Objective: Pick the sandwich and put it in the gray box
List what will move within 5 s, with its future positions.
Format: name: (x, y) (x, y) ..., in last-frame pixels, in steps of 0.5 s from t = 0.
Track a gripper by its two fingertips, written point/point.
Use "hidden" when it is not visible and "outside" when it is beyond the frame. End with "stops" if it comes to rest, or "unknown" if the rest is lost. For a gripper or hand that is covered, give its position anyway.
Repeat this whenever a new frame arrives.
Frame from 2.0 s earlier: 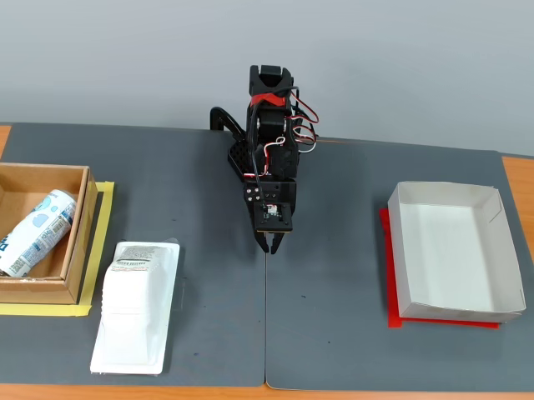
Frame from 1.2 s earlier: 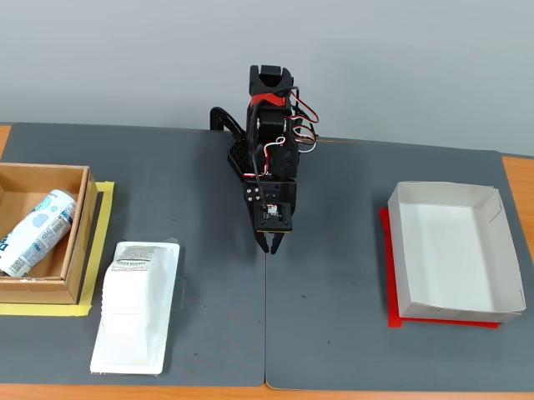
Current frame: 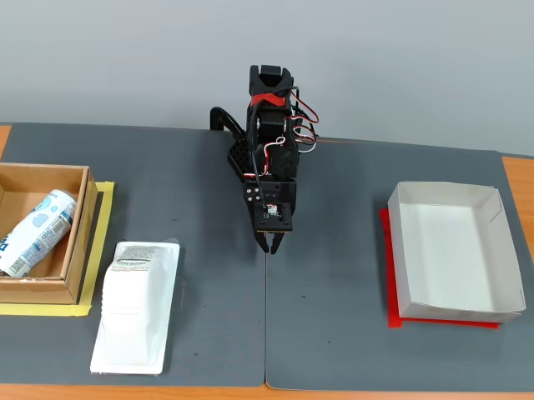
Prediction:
gripper: (267, 255)/(267, 255) (267, 255)/(267, 255) (267, 255)/(267, 255) (269, 248)/(269, 248) (273, 244)/(273, 244) (228, 218)/(227, 218) (190, 221)/(177, 217) (165, 231)/(106, 218) (164, 255)/(93, 245) (173, 281)/(103, 280) (176, 286)/(108, 287)

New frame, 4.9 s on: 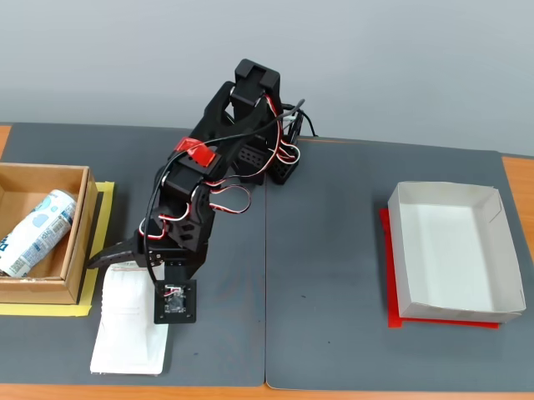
white triangular sandwich pack: (135, 308) (135, 308) (135, 308) (135, 308) (135, 308) (136, 308) (147, 317) (184, 324) (272, 303) (385, 245) (452, 204)
gripper: (176, 285)/(107, 287) (169, 283)/(103, 283) (167, 287)/(100, 286) (165, 295)/(98, 295) (159, 299)/(116, 298) (158, 300)/(132, 299) (159, 301)/(138, 300) (191, 303)/(168, 304) (286, 277)/(266, 281) (401, 213)/(394, 222) (457, 166)/(452, 180)

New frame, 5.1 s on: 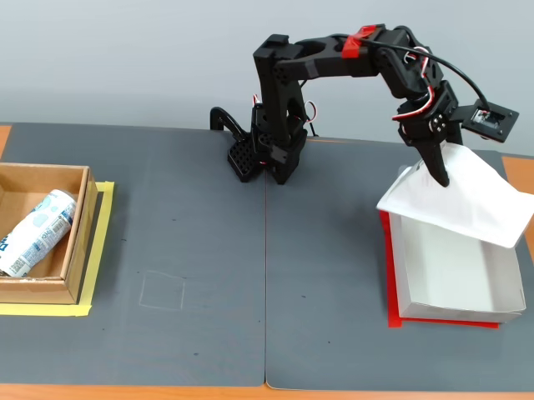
white triangular sandwich pack: (460, 198) (477, 215) (487, 220) (484, 221) (455, 250) (448, 257) stops
gripper: (460, 166)/(454, 180) (486, 179)/(474, 193) (499, 184)/(486, 199) (499, 184)/(484, 201) (499, 184)/(482, 203) (498, 188)/(480, 207) (437, 210)/(427, 216) (335, 221)/(335, 221) (279, 222)/(279, 222) (276, 241)/(276, 241) (268, 252)/(268, 252)

